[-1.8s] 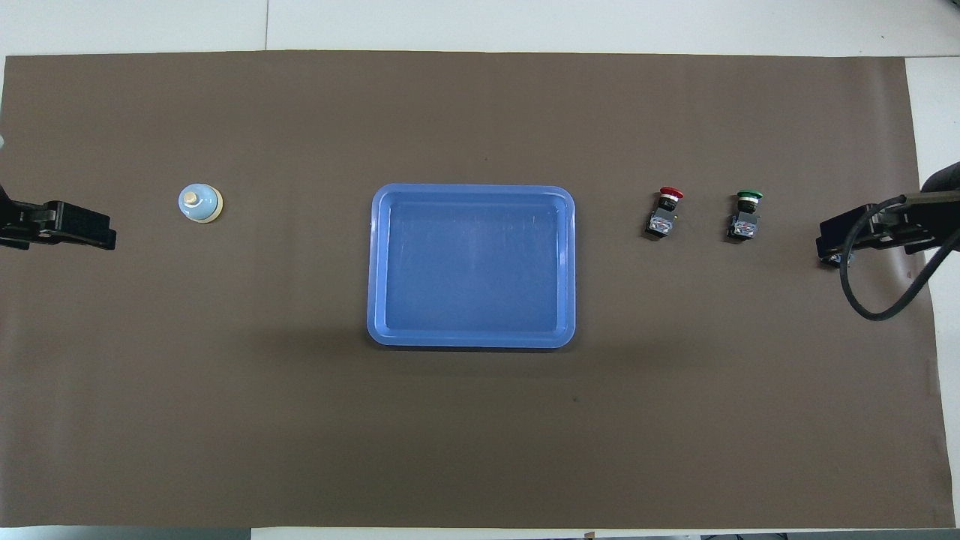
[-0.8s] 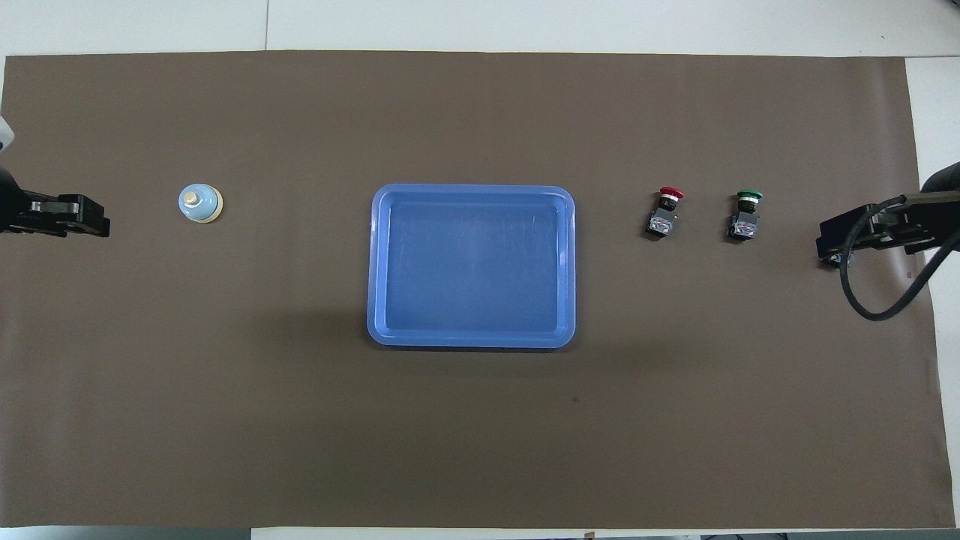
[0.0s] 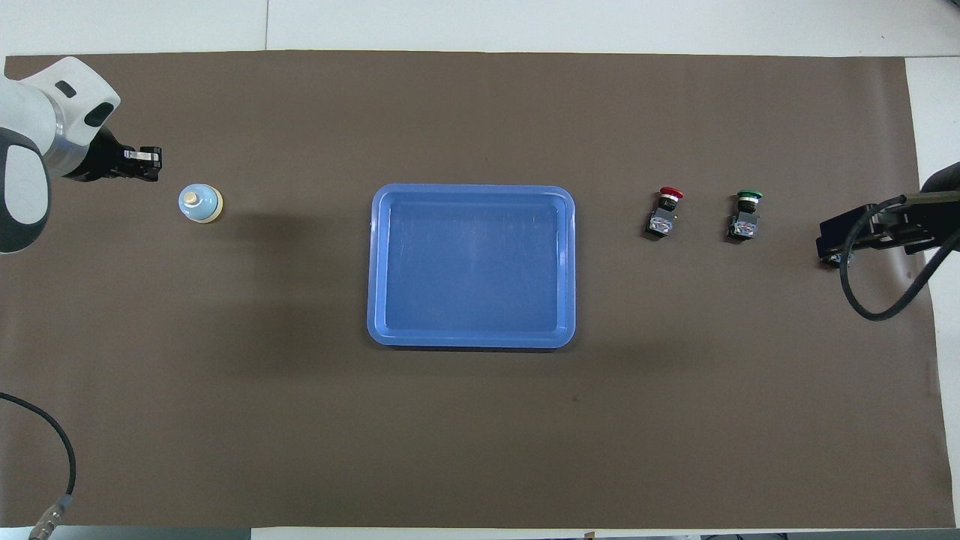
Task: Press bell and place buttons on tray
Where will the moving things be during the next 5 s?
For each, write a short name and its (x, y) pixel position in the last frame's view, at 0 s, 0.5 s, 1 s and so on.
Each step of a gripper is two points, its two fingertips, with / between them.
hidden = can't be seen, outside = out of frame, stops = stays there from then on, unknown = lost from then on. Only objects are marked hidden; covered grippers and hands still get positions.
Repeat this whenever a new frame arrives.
robot's left gripper: (145, 174)/(144, 174) (164, 181)/(164, 181) (177, 196)/(177, 196) (183, 200)/(183, 200) (162, 195)/(155, 195) (104, 207)/(30, 210) (97, 246)/(14, 251) (111, 260)/(28, 263) (113, 269)/(30, 272) stops
robot's right gripper: (906, 244)/(824, 247) (906, 244)/(824, 247) (906, 244)/(824, 247) (906, 244)/(824, 247) (906, 244)/(824, 247) (906, 244)/(824, 247) (906, 244)/(824, 247) (906, 244)/(824, 247) (921, 244)/(839, 246) (914, 243)/(833, 245) (825, 233)/(754, 227)

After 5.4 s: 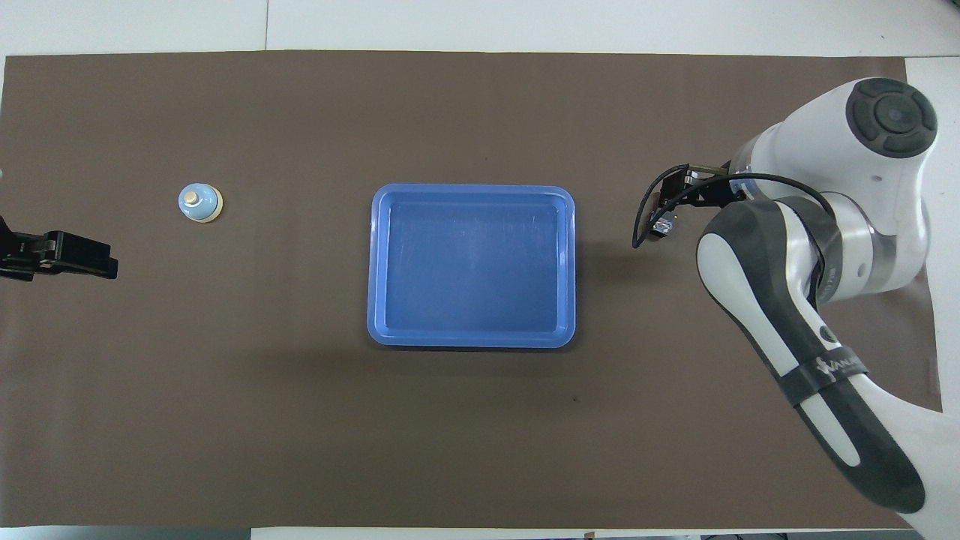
red-capped push button: (665, 213) hidden hidden hidden hidden hidden hidden hidden (526, 251) stops
robot's right gripper: (729, 213)/(671, 200) (683, 213)/(634, 198) (674, 212)/(638, 201) (665, 212)/(644, 205) (654, 193)/(630, 187) (559, 220)/(534, 215) (541, 246)/(519, 242) (547, 249)/(510, 237) (639, 210)/(585, 187) (768, 198)/(711, 182) (771, 221)/(719, 210)

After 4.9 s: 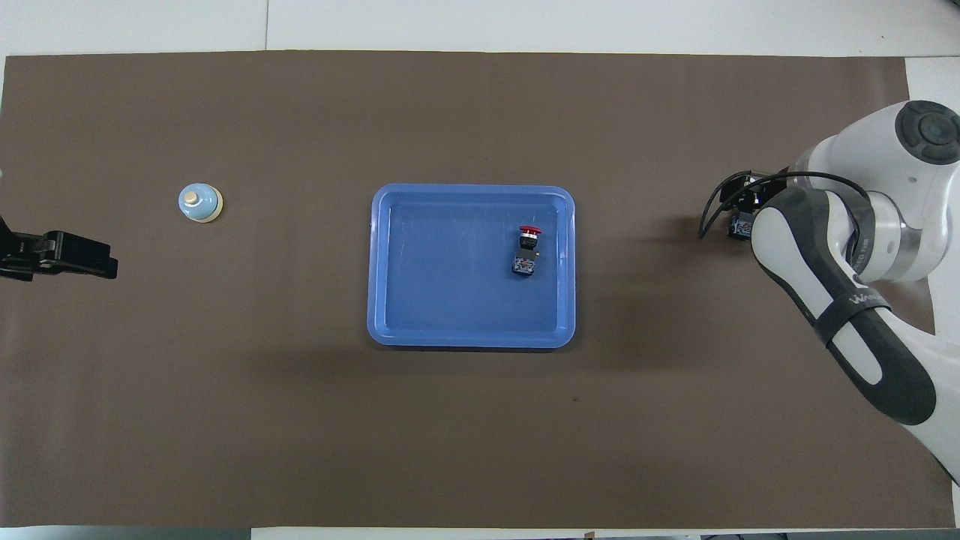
green-capped push button: (746, 214) (746, 214) hidden hidden hidden hidden hidden hidden (470, 258) stops
robot's right gripper: (780, 216)/(727, 204) (751, 225)/(717, 219) (741, 220)/(718, 217) (649, 196)/(624, 192) (513, 243)/(488, 239) (488, 248)/(465, 245) (480, 265)/(458, 262) (532, 244)/(478, 231) (703, 177)/(643, 158) (837, 190)/(778, 179) (869, 232)/(815, 221)

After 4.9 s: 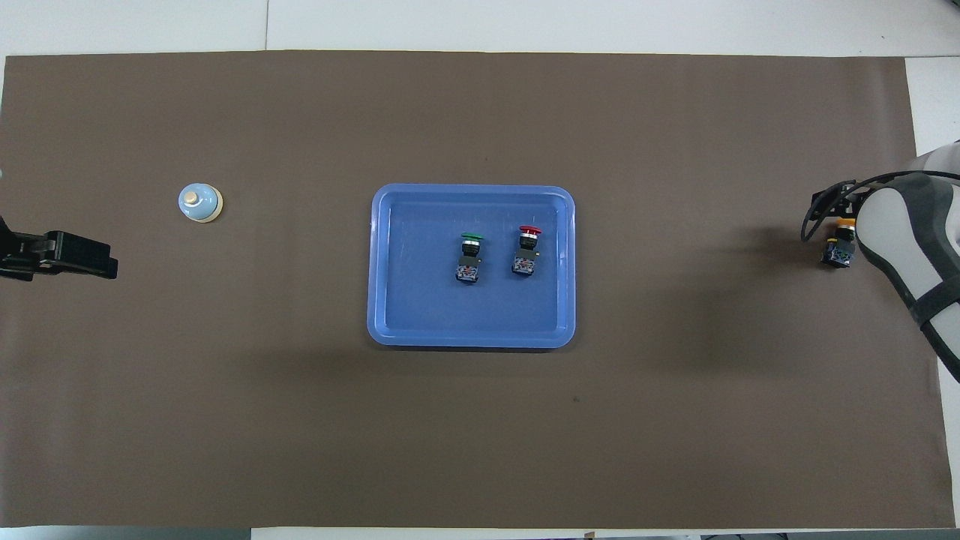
yellow-capped push button: (842, 243) (842, 243) (832, 238) (813, 219) hidden hidden hidden hidden hidden hidden (426, 270)
robot's right gripper: (868, 224)/(813, 213) (861, 246)/(813, 236) (840, 244)/(818, 241) (786, 207)/(761, 204) (626, 212)/(601, 207) (496, 243)/(473, 236) (442, 274)/(421, 269) (436, 273)/(415, 267) (451, 274)/(403, 260) (525, 226)/(469, 201) (675, 171)/(607, 157)

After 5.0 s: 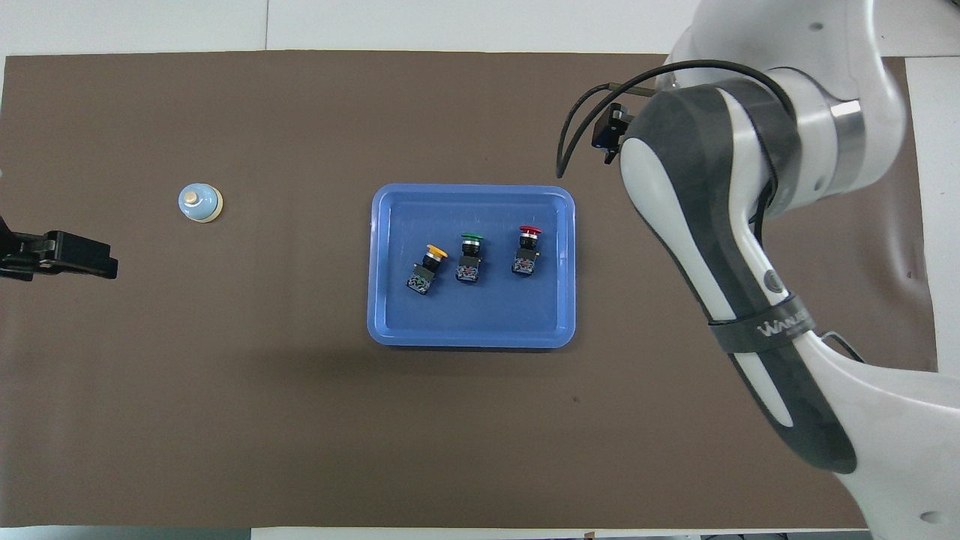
robot's left gripper: (106, 270)/(23, 274) (106, 270)/(23, 274) (106, 270)/(23, 274) (106, 270)/(23, 274) (106, 270)/(23, 274) (106, 270)/(23, 274) (108, 268)/(26, 272) (106, 253)/(30, 256) (110, 212)/(104, 212) (160, 182)/(160, 182) (174, 185)/(173, 185)
robot's right gripper: (682, 170)/(614, 156) (784, 155)/(712, 149) (889, 199)/(815, 193) (938, 250)/(859, 243) (946, 254)/(863, 253) (950, 251)/(866, 253) (944, 254)/(862, 255) stops

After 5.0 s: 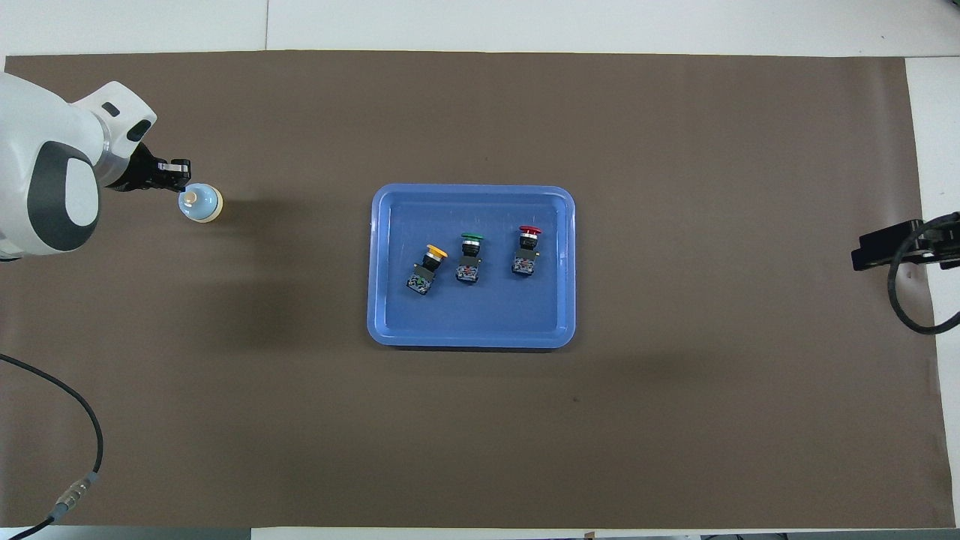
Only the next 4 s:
robot's left gripper: (174, 185)/(174, 185) (180, 195)/(179, 196) (183, 196)/(182, 196) (156, 192)/(155, 192) (80, 210)/(47, 213) (65, 249)/outside (78, 265)/outside (90, 274)/(4, 279) (91, 277)/(6, 282)

